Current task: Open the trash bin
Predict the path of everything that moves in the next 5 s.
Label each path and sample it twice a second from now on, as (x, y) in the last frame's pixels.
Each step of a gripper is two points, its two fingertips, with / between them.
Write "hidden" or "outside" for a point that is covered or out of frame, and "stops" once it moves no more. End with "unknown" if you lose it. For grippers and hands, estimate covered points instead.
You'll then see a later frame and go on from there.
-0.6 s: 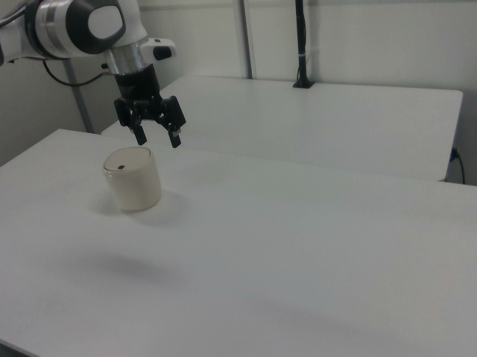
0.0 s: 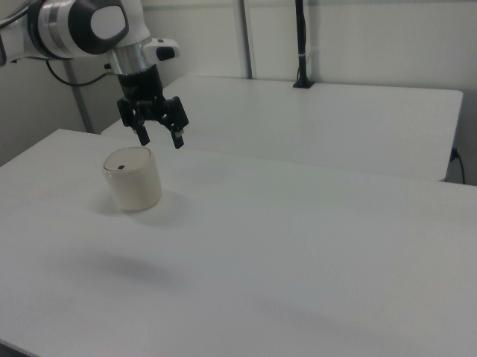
cream trash bin lid: (127, 158) (127, 158) (127, 158) (127, 159) (127, 159) (127, 159) (127, 149) (127, 139) (127, 135) stops
gripper: (180, 146)/(148, 144) (175, 150)/(156, 148) (162, 152)/(162, 152) (143, 149)/(141, 149) (129, 157)/(128, 157) (127, 164)/(127, 164) (130, 153)/(129, 153) (154, 141)/(153, 141) (163, 147)/(160, 147) (173, 150)/(149, 146) (178, 147)/(148, 142)

